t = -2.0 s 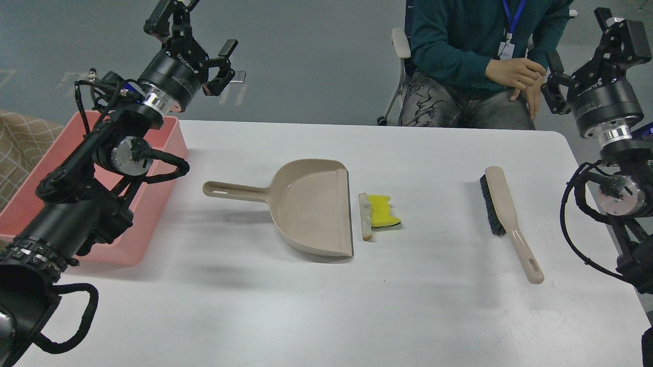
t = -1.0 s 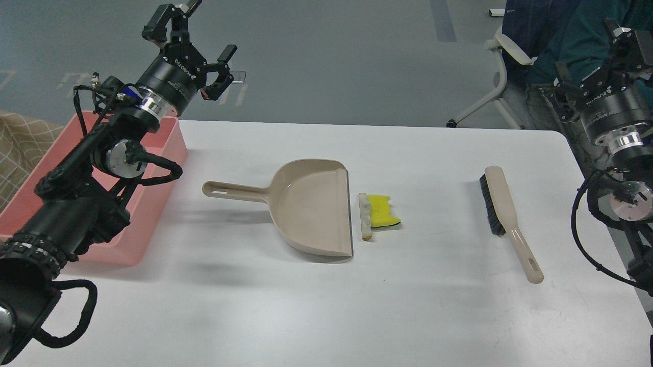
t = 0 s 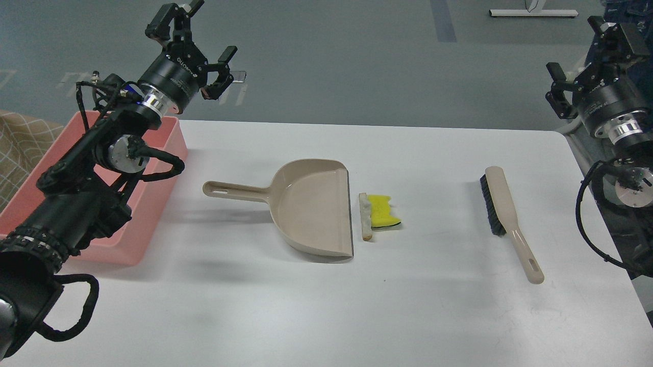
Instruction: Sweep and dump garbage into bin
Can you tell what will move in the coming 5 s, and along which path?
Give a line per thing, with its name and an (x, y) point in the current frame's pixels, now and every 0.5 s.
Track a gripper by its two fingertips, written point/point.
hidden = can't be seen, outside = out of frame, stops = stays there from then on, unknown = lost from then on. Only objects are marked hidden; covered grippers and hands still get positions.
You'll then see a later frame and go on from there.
robot's left gripper: (200, 3)/(232, 46) outside/(228, 43) (209, 1)/(240, 45) (206, 14)/(228, 61) (201, 80)/(209, 117) (215, 167)/(209, 192) (220, 188)/(215, 215) (230, 177)/(227, 204) (235, 180)/(234, 185) (243, 181)/(243, 181) (237, 171)/(237, 171)
robot's right gripper: (594, 19)/(553, 61) (594, 22)/(553, 64) (586, 29)/(548, 70) (580, 35)/(543, 76) (580, 36)/(543, 77) (581, 40)/(545, 81) (581, 41)/(545, 81) (581, 40)/(544, 81) (581, 40)/(545, 81) (580, 47)/(549, 89) (567, 153)/(585, 179)

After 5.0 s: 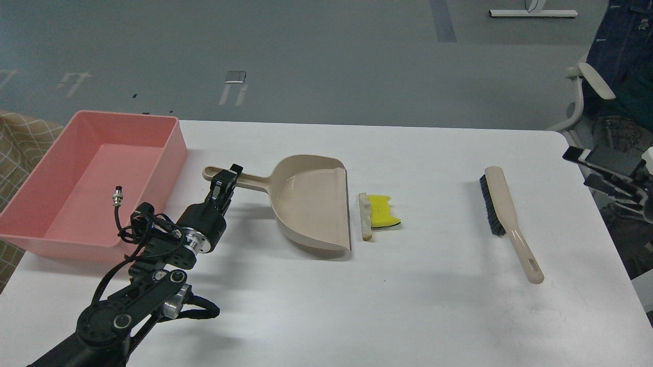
beige dustpan: (301, 199) (305, 199) (304, 196) (304, 196) (302, 196) (298, 197) (282, 200) (284, 201) (290, 204) stops
beige hand brush with black bristles: (507, 216) (507, 216) (507, 216) (507, 216) (507, 217) (502, 216) (483, 220) (447, 229) (404, 229) (359, 221) (326, 201)
yellow sponge piece: (383, 211) (383, 211) (383, 211) (383, 211) (383, 211) (383, 211) (383, 211) (383, 211) (364, 206) (322, 194) (286, 190)
bread slice piece: (365, 216) (365, 216) (365, 216) (365, 216) (365, 216) (365, 216) (365, 216) (365, 216) (349, 214) (315, 209) (287, 216)
robot's left gripper: (238, 171)/(238, 171) (241, 172)/(241, 172) (240, 168)/(240, 168) (240, 167)/(240, 167) (239, 168)/(239, 168) (236, 168)/(236, 168) (219, 172)/(219, 172) (222, 174)/(222, 174) (228, 179)/(228, 179) stops
robot's right gripper: (569, 166)/(590, 189) (548, 236)/(577, 247) (516, 242)/(538, 250) (511, 247)/(530, 254) (511, 249)/(520, 253) (509, 247)/(509, 247) (500, 255)/(500, 255) (459, 266)/(459, 266) (415, 271)/(415, 271) (369, 261)/(369, 261) (334, 243)/(334, 243)

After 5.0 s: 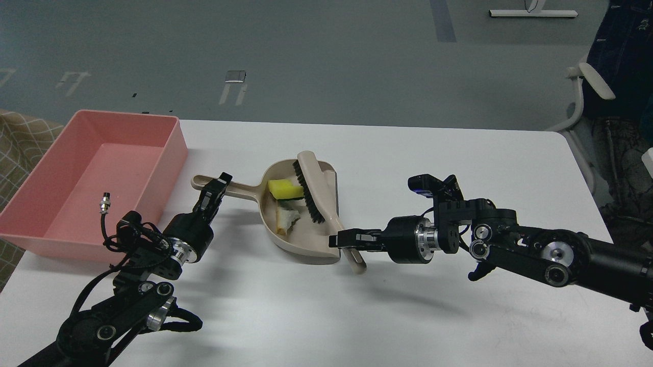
beige dustpan: (290, 206) (297, 207) (265, 162) (172, 116) (44, 114) (23, 158) (0, 113) (45, 3) (192, 48) (284, 152) (292, 197)
beige hand brush with black bristles: (324, 203) (364, 173) (451, 152) (485, 166) (482, 174) (478, 176) (477, 176) (477, 176) (480, 181) (481, 183) (476, 188)
yellow sponge piece: (286, 190) (290, 200) (257, 159) (160, 113) (28, 109) (30, 157) (129, 200) stops
bread slice piece: (287, 216) (292, 220) (262, 177) (168, 133) (37, 134) (26, 185) (109, 204) (110, 204) (110, 204) hidden (110, 204)
robot's left gripper: (228, 181)/(228, 181) (233, 181)/(233, 181) (208, 156)/(208, 156) (69, 69)/(69, 69) outside outside outside outside (103, 30)/(103, 30) (215, 127)/(215, 127) (229, 166)/(229, 166)
robot's right gripper: (334, 245)/(334, 245) (374, 213)/(374, 213) (470, 188)/(470, 188) (482, 208)/(482, 208) (480, 212)/(480, 212) (476, 214)/(476, 214) (476, 213)/(476, 213) (476, 214)/(476, 214) (478, 219)/(478, 219) (479, 220)/(479, 220) (475, 225)/(475, 225)

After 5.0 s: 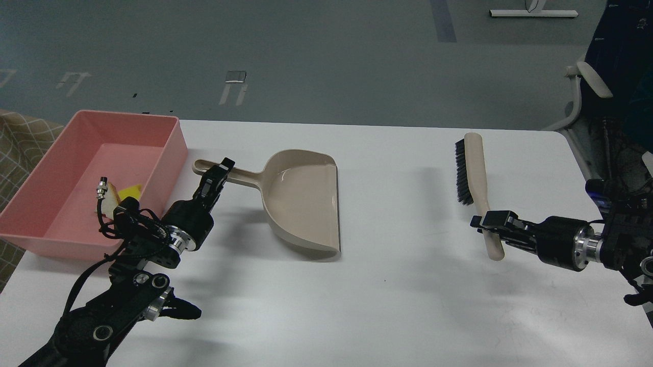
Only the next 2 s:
beige dustpan: (292, 198) (296, 204) (299, 209) stops
beige hand brush with black bristles: (475, 188) (474, 195) (471, 205) (473, 222) (483, 224)
robot's left gripper: (229, 166)/(229, 166) (238, 166)/(229, 191) (247, 191)/(238, 215) (243, 198)/(236, 223) (234, 205)/(232, 231)
robot's right gripper: (475, 225)/(475, 225) (475, 227)/(476, 228) (472, 241)/(473, 242) (468, 256)/(483, 266) (482, 248)/(507, 265)

